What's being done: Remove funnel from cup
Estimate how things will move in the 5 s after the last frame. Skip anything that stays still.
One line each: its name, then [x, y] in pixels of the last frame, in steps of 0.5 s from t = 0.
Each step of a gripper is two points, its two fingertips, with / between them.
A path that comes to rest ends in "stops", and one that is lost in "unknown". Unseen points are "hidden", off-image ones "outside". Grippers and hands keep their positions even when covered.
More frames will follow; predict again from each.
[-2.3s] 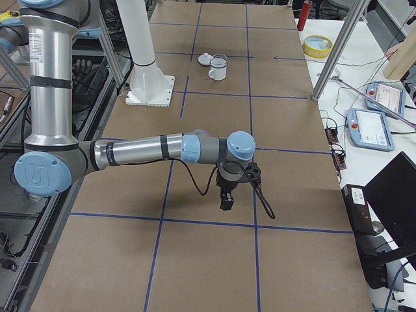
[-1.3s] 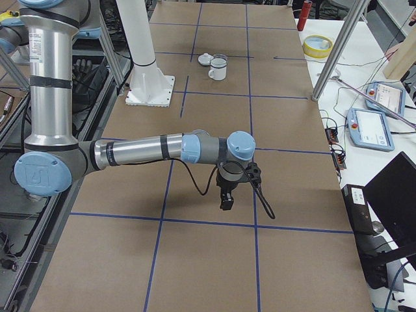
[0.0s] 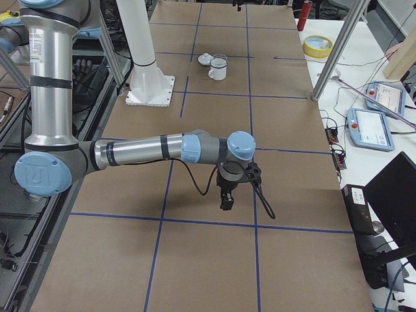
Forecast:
clear glass funnel: [220, 61] [220, 61] [220, 61] [220, 61] [220, 61] [220, 61] [220, 61] [227, 45] [243, 48] [259, 54] [261, 59]
robot's left gripper: [235, 11]/[239, 15] [232, 34]/[241, 39] [227, 50]/[236, 55] [224, 58]/[234, 64] [221, 63]/[230, 69] [223, 66]/[226, 69] [224, 67]/[225, 67] [233, 49]/[234, 49] [250, 42]/[250, 42] [265, 49]/[265, 49] [269, 52]/[269, 52]

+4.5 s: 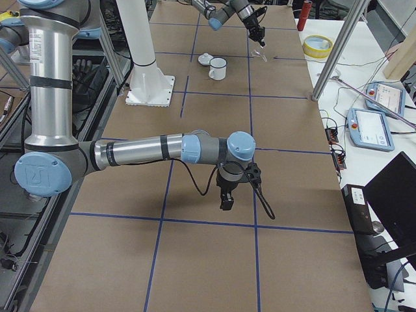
clear glass funnel: [259, 54] [260, 59] [262, 64] stops
white lid with knob: [205, 59] [205, 59] [205, 59] [205, 59] [205, 59] [205, 59] [205, 59] [205, 59] [206, 58] [208, 52] [210, 46]
robot's left gripper: [264, 49]/[264, 49] [269, 52]/[269, 51] [267, 58]/[267, 57] [265, 62]/[266, 62] [259, 61]/[265, 56] [246, 57]/[255, 57] [222, 52]/[230, 56] [205, 54]/[212, 60] [203, 55]/[210, 60] [204, 57]/[208, 60] [206, 47]/[209, 49]

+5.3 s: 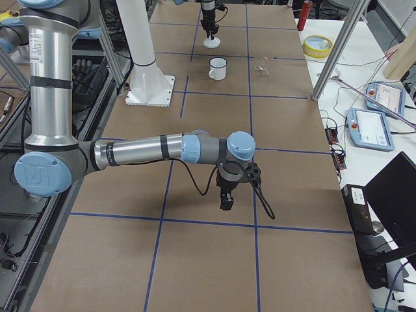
white lid with knob: [212, 42] [215, 49] [218, 55] [218, 59] stops
robot's left gripper: [210, 41]/[213, 43] [214, 49]/[218, 51] [217, 55]/[220, 57] [215, 57]/[219, 59] [216, 59]/[220, 62] [216, 60]/[220, 62] [214, 56]/[223, 62] [228, 40]/[233, 46] [242, 11]/[243, 17] outside outside

